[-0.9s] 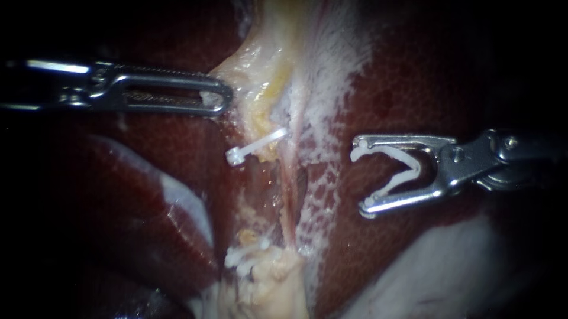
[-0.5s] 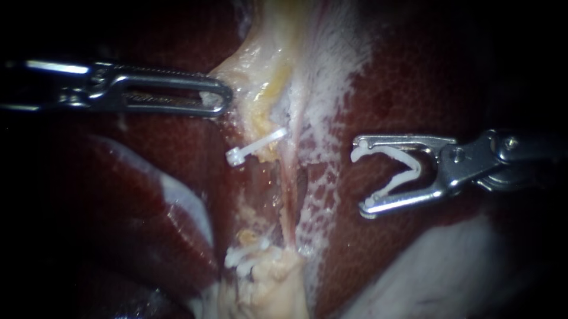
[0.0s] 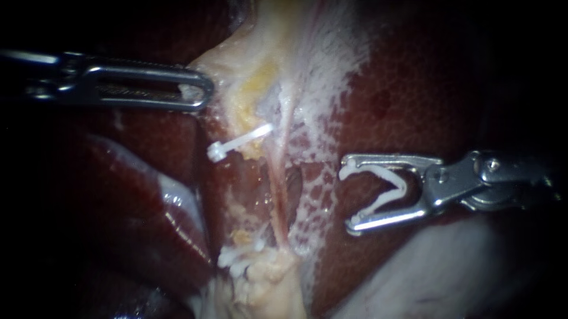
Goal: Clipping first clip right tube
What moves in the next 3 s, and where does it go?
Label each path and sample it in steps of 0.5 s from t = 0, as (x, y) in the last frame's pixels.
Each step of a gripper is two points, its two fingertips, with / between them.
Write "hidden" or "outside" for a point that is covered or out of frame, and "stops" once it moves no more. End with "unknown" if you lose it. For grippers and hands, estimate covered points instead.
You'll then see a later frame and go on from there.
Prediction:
white surgical clip: (375, 191) (332, 217) (310, 235) (302, 247) (300, 254) (294, 260) (291, 252)
pale gallbladder tissue: (259, 67) (251, 69) stops
left gripper: (214, 94)/(208, 87) (200, 95)/(194, 87) stops
right gripper: (343, 161)/(349, 229) (301, 192)/(307, 253) (278, 212)/(286, 271) (267, 226)/(279, 285) (263, 235)/(278, 294) (258, 248)/(267, 292) (257, 251)/(261, 272)

